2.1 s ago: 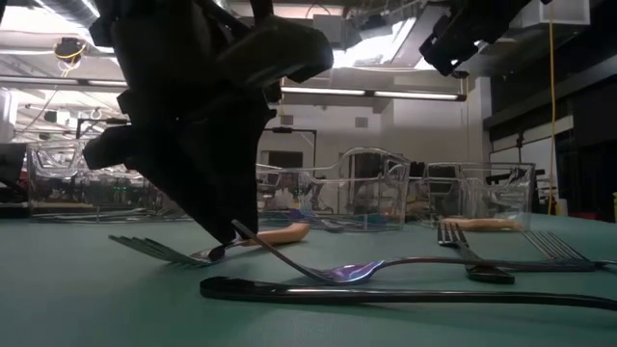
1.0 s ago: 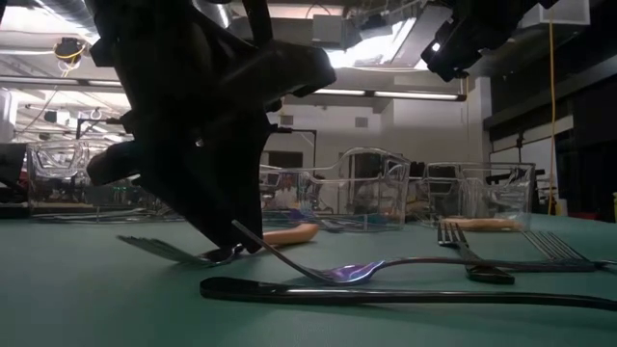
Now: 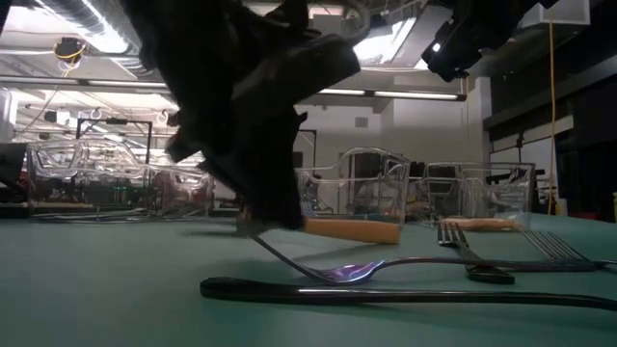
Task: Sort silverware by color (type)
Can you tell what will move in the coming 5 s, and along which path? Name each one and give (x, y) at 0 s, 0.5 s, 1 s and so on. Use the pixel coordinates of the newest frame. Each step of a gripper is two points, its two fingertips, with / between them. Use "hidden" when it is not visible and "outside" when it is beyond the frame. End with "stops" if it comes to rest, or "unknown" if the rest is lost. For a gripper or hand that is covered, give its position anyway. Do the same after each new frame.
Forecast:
wooden-handled fork: (313, 227) (319, 214) (374, 188) (406, 170) (415, 164) (423, 159) (429, 154) (427, 156) (426, 157) (424, 139) (434, 99)
robot's left gripper: (293, 225)/(295, 225) (310, 216)/(310, 216) (374, 183)/(374, 183) (399, 167)/(399, 167) (411, 160)/(411, 160) (418, 153)/(418, 153) (418, 152)/(418, 152) (418, 153)/(418, 153) (411, 154)/(421, 153) (405, 91)/(417, 85) (357, 65)/(365, 58)
robot's right gripper: (439, 60)/(432, 68) (433, 42)/(418, 62) (421, 70)/(406, 90) (435, 111)/(415, 131) (448, 125)/(420, 139) (474, 150)/(445, 160) (472, 155)/(455, 161) (465, 157)/(462, 158) (464, 158)/(462, 159) (459, 139)/(457, 139) (458, 98)/(457, 98)

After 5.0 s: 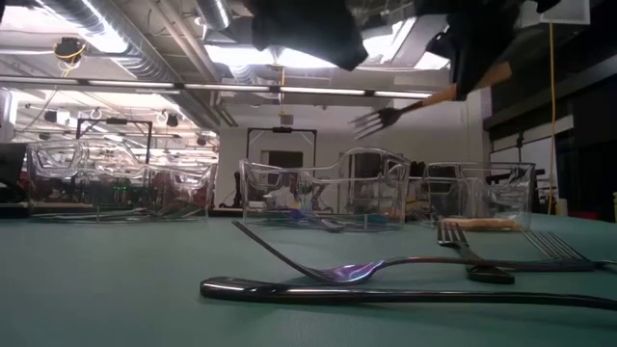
wooden-handled fork: (434, 99) (461, 85) (474, 98) (469, 154) (468, 190) (471, 200) (471, 207) (469, 213) (469, 218) stops
robot's left gripper: (357, 65)/(365, 58) (339, 70)/(346, 63) (341, 74)/(348, 68) (341, 75)/(348, 69) (341, 75)/(348, 69) (341, 75)/(348, 69) (341, 75)/(348, 69) (341, 75)/(348, 69) (340, 76)/(349, 68) (381, 36)/(394, 20) (429, 77)/(446, 62)
robot's right gripper: (458, 98)/(457, 98) (470, 72)/(470, 72) (481, 97)/(482, 97) (465, 150)/(466, 150) (476, 194)/(476, 194) (478, 205)/(480, 205) (475, 204)/(477, 203) stops

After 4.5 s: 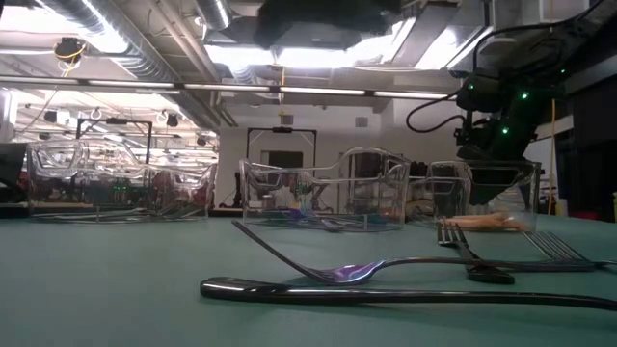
iridescent purple fork: (410, 263) (410, 263) (410, 263) (411, 264) (415, 252) (422, 220) (430, 189) (447, 148) (461, 121) (460, 116) (458, 116)
robot's left gripper: (381, 36)/(394, 20) (429, 77)/(446, 62) (424, 188)/(443, 184) (407, 264)/(424, 269) (396, 280)/(403, 283) (394, 256)/(395, 257) (403, 185)/(404, 185) (417, 152)/(418, 152) (440, 118)/(441, 119) (436, 121)/(437, 122) (435, 119)/(435, 120)
robot's right gripper: (473, 204)/(480, 203) (473, 204)/(480, 203) (473, 204)/(480, 203) (473, 204)/(480, 203) (473, 204)/(480, 203) (461, 175)/(468, 176) (427, 110)/(430, 120) (456, 63)/(448, 81) (480, 75)/(469, 95) (506, 114)/(492, 134) (509, 95)/(494, 119)

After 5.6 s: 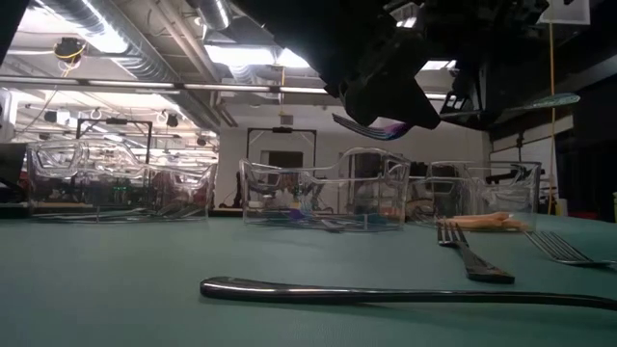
iridescent purple fork: (453, 116) (448, 120) (436, 119) (359, 72) (333, 120) (337, 186) (339, 208) (339, 212) (339, 214) stops
robot's left gripper: (431, 119)/(432, 119) (428, 114)/(435, 119) (416, 17)/(425, 18) outside outside outside outside outside outside outside outside
robot's right gripper: (493, 115)/(492, 116) (483, 122)/(483, 122) (465, 124)/(465, 125) (375, 67)/(375, 67) (341, 115)/(341, 115) (343, 190)/(343, 190) (346, 211)/(346, 211) (346, 210)/(347, 211) (347, 204)/(349, 205) (341, 158)/(342, 160) (350, 111)/(350, 113)

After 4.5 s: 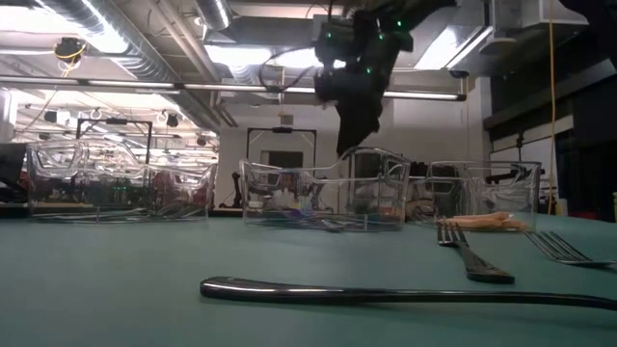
dark silver fork: (415, 295) (415, 295) (415, 295) (415, 295) (422, 294) (427, 294) (427, 294) (427, 294) (411, 265) (400, 128) (294, 12)
robot's left gripper: outside outside outside (533, 108)/(569, 75) (522, 269)/(554, 276) (588, 225)/outside (546, 264)/(579, 273) (520, 317)/(534, 325) (510, 282)/(512, 283) (451, 133)/(451, 132) (308, 19)/(309, 18)
robot's right gripper: (341, 158)/(342, 160) (350, 111)/(350, 113) (408, 14)/(406, 19) outside outside outside outside outside outside (490, 34)/(487, 39) (488, 35)/(484, 40)

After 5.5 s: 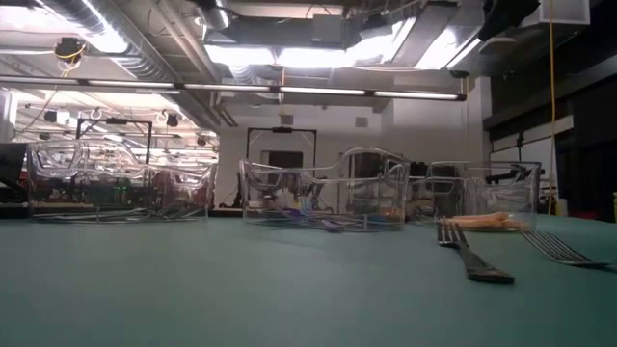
dark silver fork: (214, 9) (171, 27) (151, 65) (121, 138) (125, 165) (124, 187) (120, 197) (119, 205) (118, 213) stops
robot's left gripper: (215, 7)/(215, 7) (190, 34)/(190, 34) (163, 69)/(164, 69) (126, 139)/(126, 139) (138, 164)/(138, 165) (128, 182)/(128, 182) (121, 188)/(121, 189) stops
robot's right gripper: (485, 33)/(482, 38) (485, 33)/(482, 38) (486, 33)/(482, 38) (480, 29)/(477, 34) (472, 21)/(470, 27) (472, 21)/(470, 27) (472, 21)/(470, 27) (475, 20)/(472, 26) (479, 44)/(477, 51) (518, 60)/(522, 71) (572, 180)/(584, 188)

